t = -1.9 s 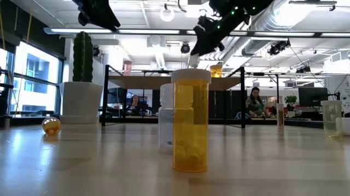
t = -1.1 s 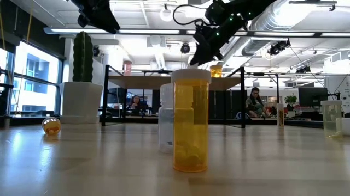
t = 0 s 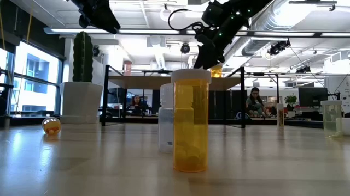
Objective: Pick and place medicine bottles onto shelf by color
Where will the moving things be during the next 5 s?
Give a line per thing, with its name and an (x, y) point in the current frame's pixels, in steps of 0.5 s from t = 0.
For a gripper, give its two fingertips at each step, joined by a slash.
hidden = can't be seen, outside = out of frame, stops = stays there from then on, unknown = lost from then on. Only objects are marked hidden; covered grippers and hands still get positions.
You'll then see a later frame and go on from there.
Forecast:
robot's left gripper: (116, 33)/(120, 29) (117, 32)/(120, 24) (101, 28)/(101, 16) (60, 28)/(53, 14) (18, 19)/outside outside outside outside outside outside outside
robot's right gripper: (194, 70)/(199, 73) (191, 55)/(197, 60) (187, 41)/(193, 46) (185, 25)/(191, 33) (184, 14)/(190, 24) stops

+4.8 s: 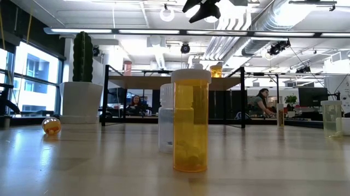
pink pill bottle: hidden (2, 44) (46, 44) (85, 42) (109, 38) (122, 35) (127, 36) (135, 51) (133, 68) (134, 73) (134, 74)
robot's left gripper: outside outside (56, 37)/(56, 32) (90, 38)/(93, 35) (112, 33)/(116, 31) (122, 30)/(125, 28) (126, 32)/(129, 31) (133, 48)/(136, 47) (132, 65)/(135, 64) (134, 73)/(137, 73) (134, 73)/(137, 73)
robot's right gripper: (184, 13)/(190, 22) (184, 13)/(190, 22) (184, 13)/(190, 23) (185, 17)/(193, 25) (190, 24)/(197, 31) (195, 31)/(202, 36) (198, 34)/(205, 38) stops

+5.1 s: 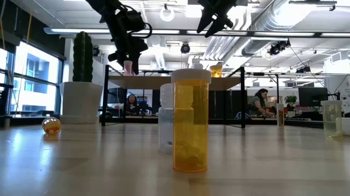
robot's left gripper: (132, 75)/(137, 74) (135, 67)/(141, 66) (132, 45)/(138, 42) (131, 47)/(137, 40) (129, 43)/(135, 34) (126, 33)/(130, 22) (124, 28)/(126, 15) stops
robot's right gripper: (198, 34)/(205, 38) (198, 34)/(205, 38) (199, 35)/(207, 39) (206, 20)/(212, 27) (230, 13)/(236, 21) (255, 26)/(263, 34) (294, 20)/(301, 34) outside/(338, 25) outside outside outside

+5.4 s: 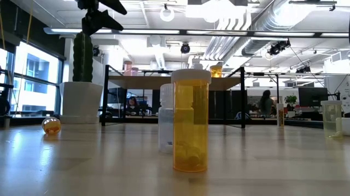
blue Tums bottle: hidden hidden (269, 33) (223, 33) (221, 40) (219, 46) (221, 56) (221, 63) stops
robot's left gripper: (123, 29)/(126, 15) (120, 32)/(122, 19) (121, 31)/(122, 19) (123, 38)/(125, 28) (123, 42)/(127, 32) (123, 42)/(127, 32) (123, 42)/(128, 32) stops
robot's right gripper: outside outside (273, 23)/(274, 35) (227, 27)/(230, 33) (222, 38)/(222, 40) (225, 44)/(223, 45) (226, 53)/(224, 55) (226, 61)/(223, 63) (226, 62)/(222, 64) (224, 61)/(221, 63) (216, 48)/(214, 50)

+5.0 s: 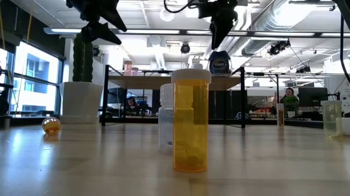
robot's left gripper: (121, 44)/(125, 33) (109, 47)/(114, 35) (78, 53)/(89, 42) (84, 42)/(90, 26) (91, 19)/outside (85, 5)/outside (82, 3)/outside (81, 4)/outside (84, 5)/outside stops
robot's right gripper: (216, 48)/(214, 50) (213, 34)/(214, 37) (212, 27)/(215, 32) (212, 8)/(213, 19) outside outside outside/(189, 4) outside/(167, 19) (168, 25)/(165, 55) (170, 82)/(167, 98) (170, 89)/(169, 101)

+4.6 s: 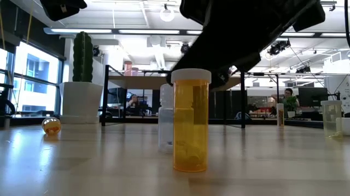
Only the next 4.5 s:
clear plastic bottle: (176, 118) (175, 116) (171, 104) (158, 54) (167, 31) (181, 28) (179, 43) (181, 64) (183, 68) (186, 72)
robot's left gripper: (84, 5)/outside (84, 7)/outside (88, 11)/outside (101, 22)/(99, 4) (115, 35)/(117, 26) (119, 44)/(124, 39) (119, 48)/(125, 45) (116, 51)/(123, 49) stops
robot's right gripper: (171, 85)/(168, 100) (170, 89)/(169, 100) (165, 81)/(168, 93) (153, 31)/(159, 43) (167, 18)/(171, 26) (179, 19)/(183, 23) (176, 35)/(180, 38) (176, 57)/(180, 59) (179, 64)/(183, 66) (181, 69)/(185, 71)

